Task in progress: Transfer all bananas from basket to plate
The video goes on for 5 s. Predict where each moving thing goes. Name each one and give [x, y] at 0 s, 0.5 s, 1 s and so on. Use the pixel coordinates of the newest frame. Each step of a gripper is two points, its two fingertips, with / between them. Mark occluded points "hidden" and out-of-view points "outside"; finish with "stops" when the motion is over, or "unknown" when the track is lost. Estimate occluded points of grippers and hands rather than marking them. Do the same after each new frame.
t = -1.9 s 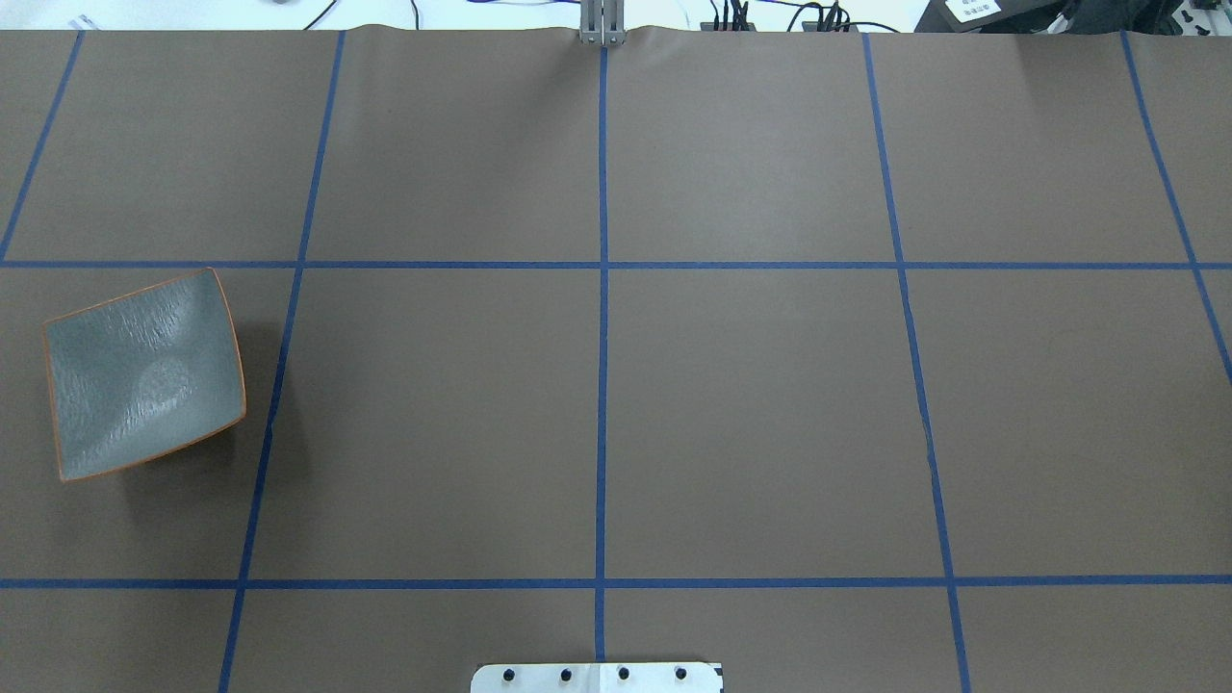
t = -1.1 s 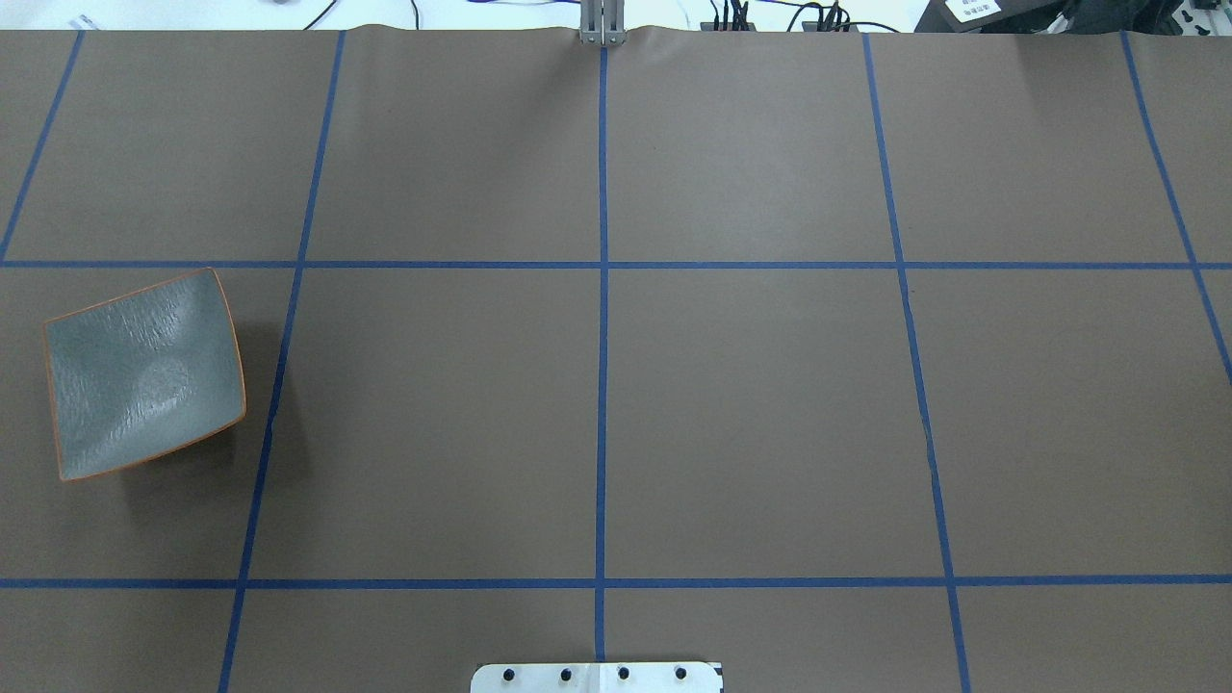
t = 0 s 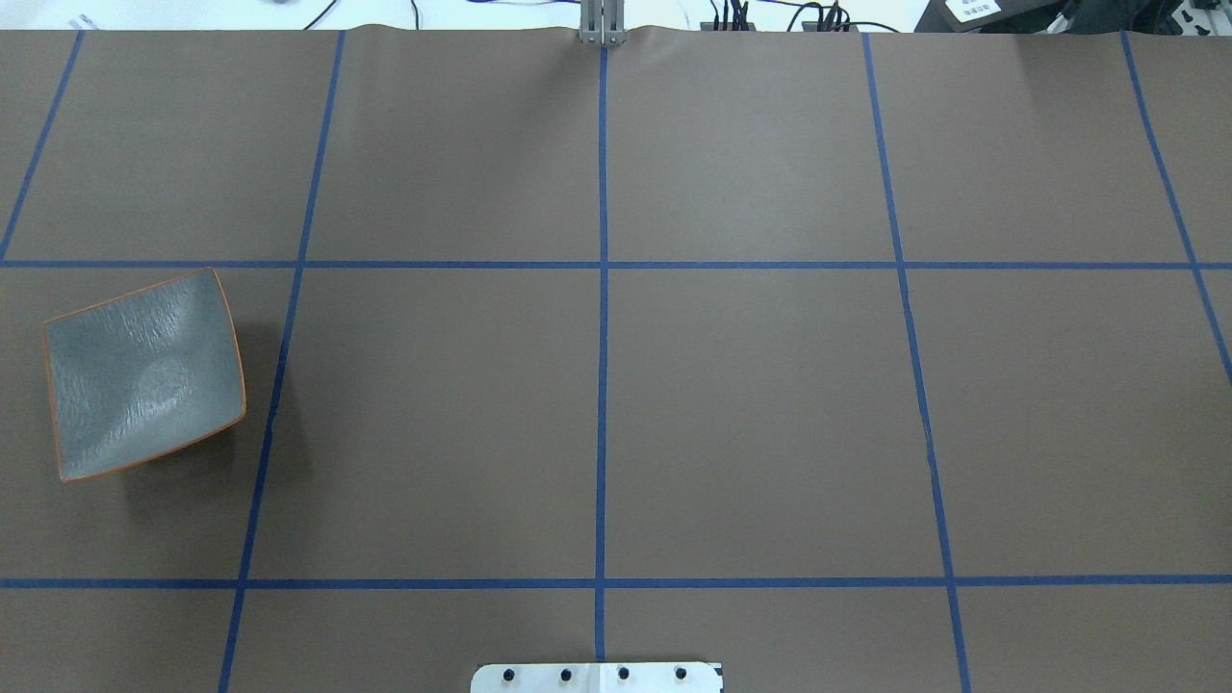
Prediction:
slender yellow banana: hidden hidden hidden hidden hidden hidden [943, 193] [832, 223] [749, 248] [694, 259] [660, 258]
robot's left gripper: outside outside outside outside outside outside [155, 168]/[223, 130] [265, 167]/[332, 132] [367, 180]/[430, 143] [456, 179]/[508, 112] [512, 195]/[550, 107]
robot's right gripper: outside outside outside outside outside [1189, 172]/[1211, 179] [970, 192]/[997, 201] [814, 233]/[845, 242] [725, 264]/[758, 271] [671, 288]/[704, 295] [631, 272]/[665, 282]

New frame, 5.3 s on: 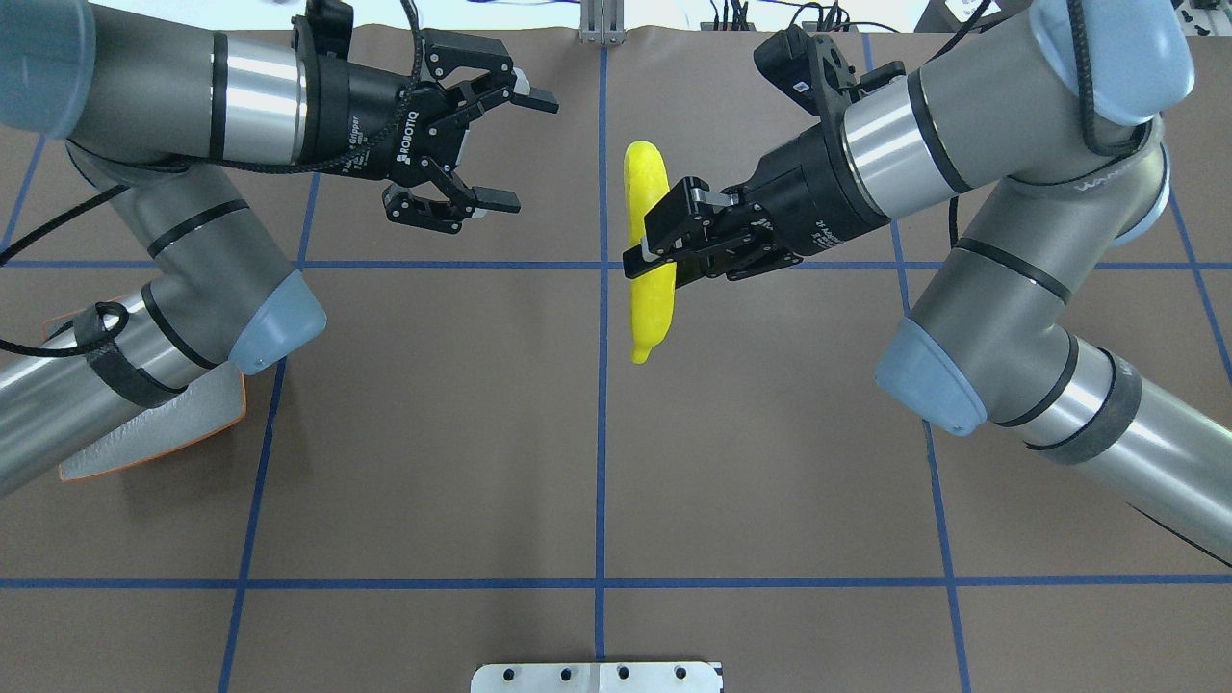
slender yellow banana: [651, 250] [621, 254] [605, 261] [597, 266] [591, 267] [579, 270] [566, 273] [382, 273] [204, 279] [115, 314] [113, 342]
robot's left gripper: [540, 199]/[568, 105] [561, 212]/[585, 117] [580, 236]/[610, 147] [592, 243]/[622, 160] [602, 243]/[630, 168] [615, 230]/[630, 193] [594, 237]/[609, 200] [422, 245]/[434, 215] [203, 252]/[215, 229] [130, 297]/[150, 279] [119, 322]/[143, 303]
robot's right gripper: [618, 259]/[651, 273] [598, 265]/[630, 281] [578, 283]/[611, 295] [574, 288]/[607, 298] [569, 289]/[601, 298] [561, 285]/[606, 295] [589, 265]/[654, 280] [710, 235]/[765, 256] [830, 197]/[879, 228] [916, 185]/[964, 220] [938, 189]/[986, 225]

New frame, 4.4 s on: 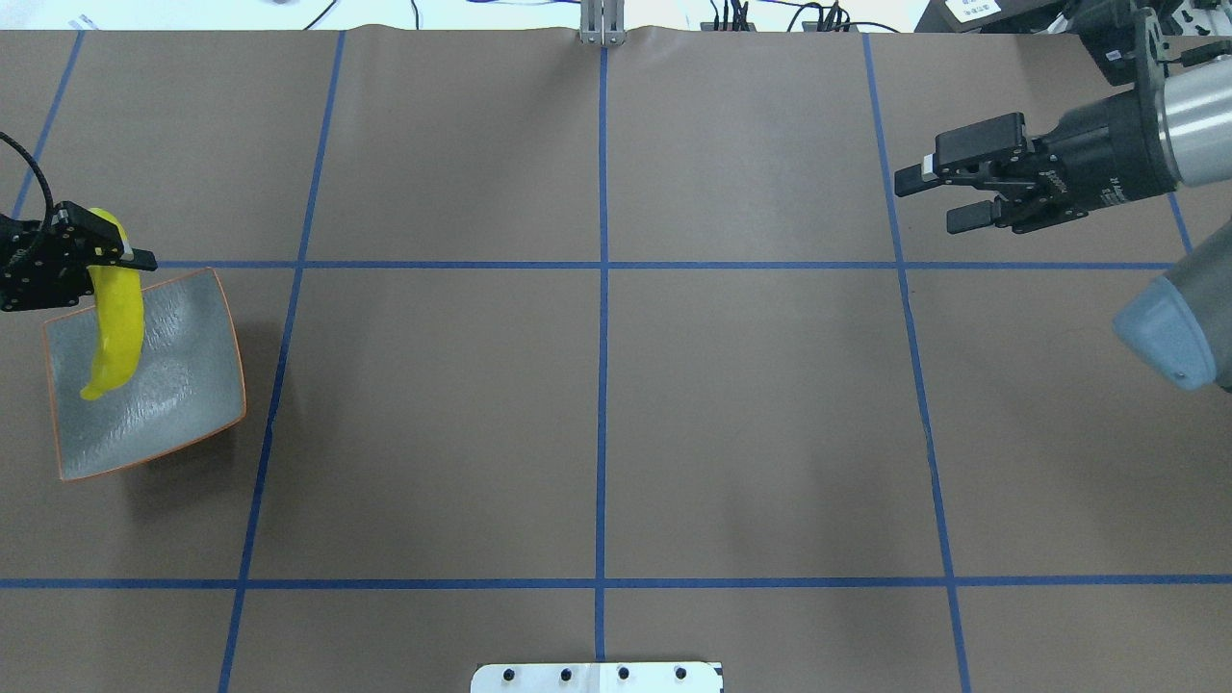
slender yellow banana: [116, 306] [114, 334] [112, 363] [119, 377] [151, 358] stops
robot's left gripper: [138, 287]/[157, 268] [119, 317]/[142, 298] [128, 338]/[153, 320] [119, 352]/[147, 334] [92, 361]/[149, 327] [55, 329]/[117, 289] outside/[52, 233] outside/[43, 227] outside outside outside
robot's right gripper: [902, 187]/[950, 222] [935, 188]/[984, 223] [939, 191]/[987, 226] [938, 191]/[987, 227] [939, 191]/[987, 227] [950, 197]/[999, 233] [1077, 214]/[1127, 242] [1220, 237]/outside outside outside outside

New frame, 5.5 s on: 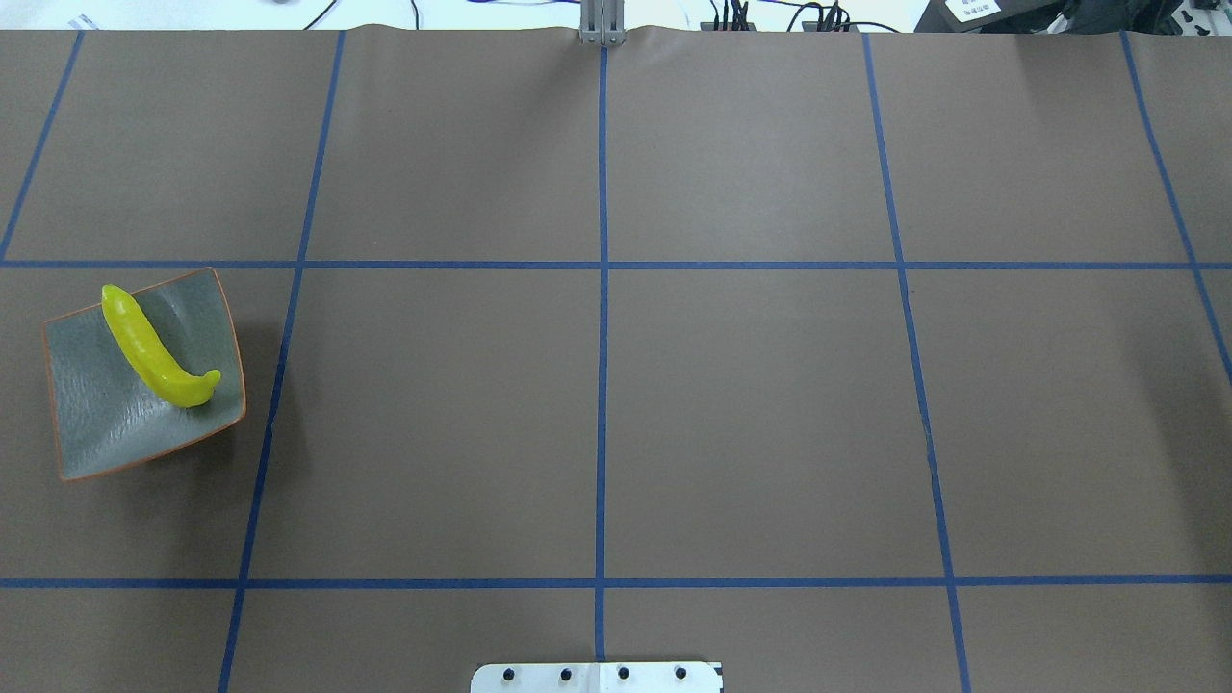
robot's left gripper: outside outside outside outside outside outside outside outside outside outside outside/[17, 131]

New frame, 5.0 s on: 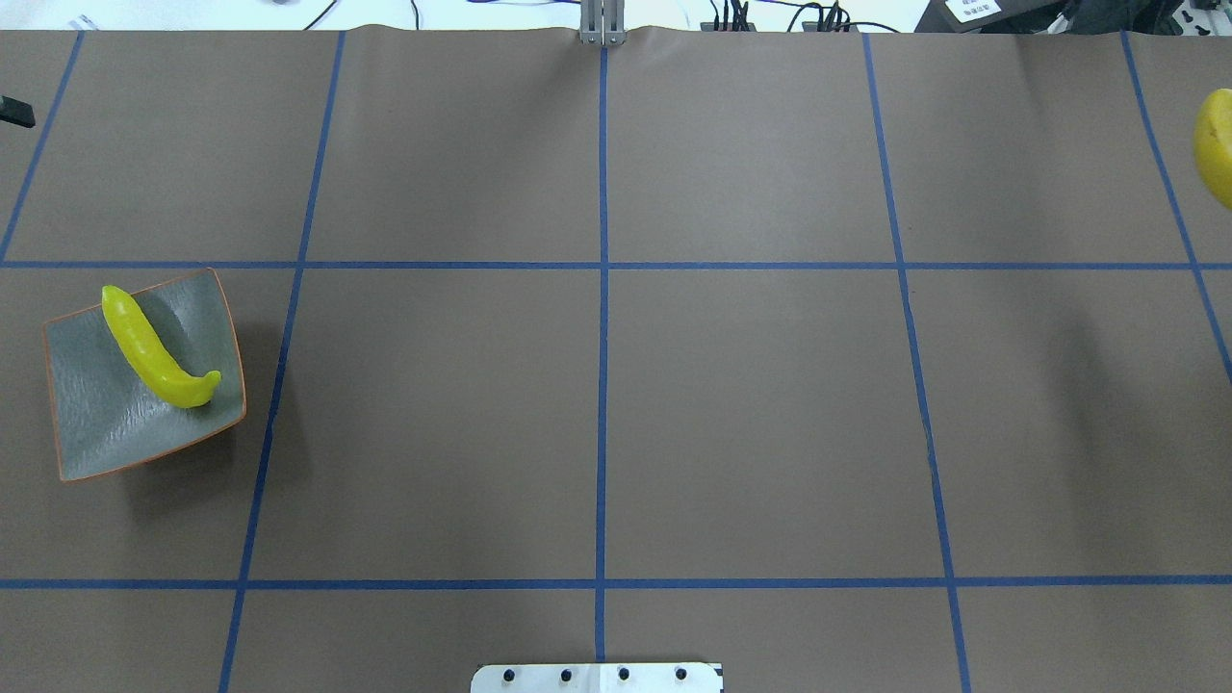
thick curved yellow banana: [1224, 160] [1043, 185] [856, 236] [751, 267] [680, 277] [638, 285] [620, 295] [614, 297] stops
robot's left gripper: outside/[32, 125] [246, 159]/[303, 118] [425, 177]/[486, 125] [504, 207]/[562, 140] [548, 235]/[606, 162] [566, 256]/[626, 184] [576, 262]/[636, 192] [581, 265]/[641, 202] [589, 276]/[649, 214] [590, 276]/[648, 215] [604, 274]/[644, 233]
robot's right gripper: outside [1035, 220]/[1060, 211] [846, 271]/[873, 266] [732, 306]/[761, 300] [655, 329]/[686, 318] [623, 336]/[655, 324] [606, 351]/[639, 338] [602, 361]/[635, 347] [595, 359]/[627, 344] stops

